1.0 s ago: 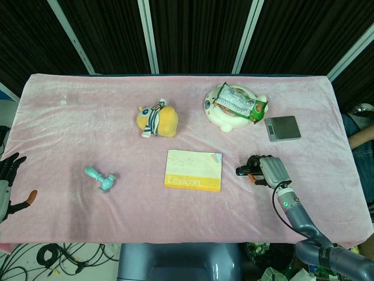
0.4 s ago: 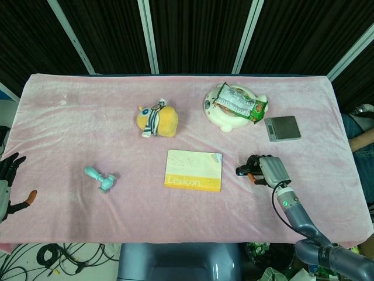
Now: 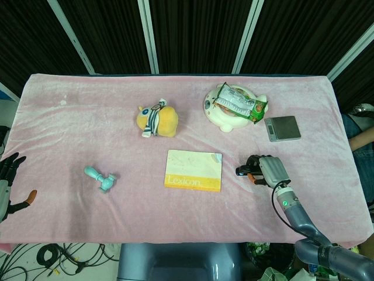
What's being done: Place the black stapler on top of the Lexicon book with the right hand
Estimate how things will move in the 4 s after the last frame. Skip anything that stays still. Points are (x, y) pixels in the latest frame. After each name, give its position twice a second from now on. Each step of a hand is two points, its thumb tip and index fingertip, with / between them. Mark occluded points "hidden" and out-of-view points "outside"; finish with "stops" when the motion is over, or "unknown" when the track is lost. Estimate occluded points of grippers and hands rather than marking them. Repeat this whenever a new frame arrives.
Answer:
black stapler: (252, 171) (252, 171) (247, 171) (219, 170) (201, 167) (195, 165) stops
right robot hand: (248, 174)/(247, 166) (248, 174)/(247, 166) (244, 174)/(242, 165) (215, 173)/(214, 164) (196, 170)/(195, 161) (190, 168)/(189, 157) (192, 173)/(191, 148) (209, 175)/(211, 139) (259, 179)/(261, 141)

